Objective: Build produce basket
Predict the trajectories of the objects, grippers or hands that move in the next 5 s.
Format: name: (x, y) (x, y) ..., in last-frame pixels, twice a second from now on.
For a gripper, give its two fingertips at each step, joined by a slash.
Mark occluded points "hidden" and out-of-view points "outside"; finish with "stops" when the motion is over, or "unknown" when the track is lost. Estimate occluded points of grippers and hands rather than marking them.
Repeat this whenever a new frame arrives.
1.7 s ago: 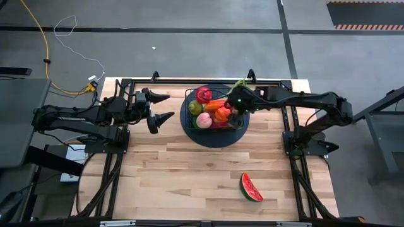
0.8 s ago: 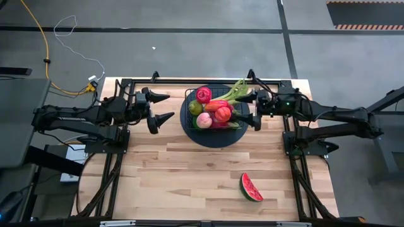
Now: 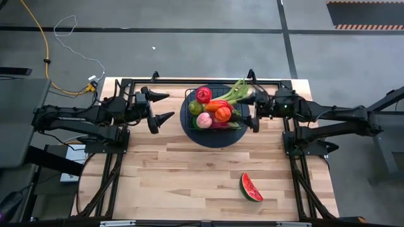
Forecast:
watermelon slice: (251, 188) (251, 188) (251, 188) (251, 188) (251, 188) (251, 188) (239, 164) (224, 135) (214, 116) (213, 115) (214, 112)
robot's left gripper: (169, 96)/(174, 112) (169, 99)/(175, 115) (169, 100)/(174, 116) (170, 100)/(174, 117) (169, 99)/(174, 117) (169, 99)/(174, 117) (169, 98)/(174, 115) (169, 96)/(174, 113) (172, 101)/(173, 116) stops
robot's right gripper: (234, 118)/(236, 103) (248, 168)/(254, 154) (244, 196)/(257, 186) (242, 192)/(255, 182) (241, 193)/(252, 181) (242, 191)/(251, 182) (249, 183)/(254, 171) (233, 152)/(235, 140) (208, 123)/(208, 112) (210, 120)/(209, 111) (210, 116)/(210, 107)

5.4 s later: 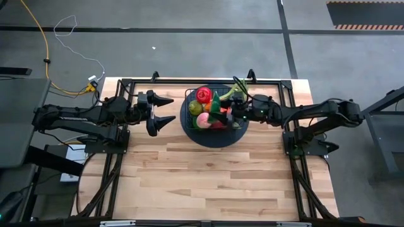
watermelon slice: (214, 108) (199, 108) (194, 108) (192, 110) (192, 115) (193, 119) stops
robot's right gripper: (209, 112)/(212, 104) (193, 111)/(197, 101) (188, 113)/(192, 102) (187, 116)/(190, 106) (187, 117)/(190, 105) (190, 110)/(195, 95) (223, 115)/(223, 100) (242, 112)/(238, 100) (239, 116)/(236, 103) (237, 113)/(237, 112) (237, 113)/(237, 113)

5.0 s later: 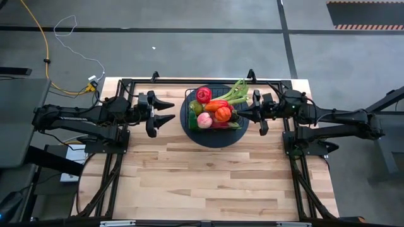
robot's left gripper: (174, 105)/(175, 116) (174, 111)/(174, 112) (162, 116)/(162, 116) (154, 119)/(154, 119) (158, 124)/(158, 124) (160, 128)/(160, 128) stops
robot's right gripper: (237, 113)/(237, 113) (237, 114)/(237, 114) (237, 118)/(237, 118) (237, 119)/(237, 119) (237, 119)/(237, 119) (237, 119)/(237, 119) (247, 125)/(247, 125) (255, 132)/(255, 132) (259, 134)/(259, 134) (254, 132)/(254, 132) (254, 129)/(254, 129)

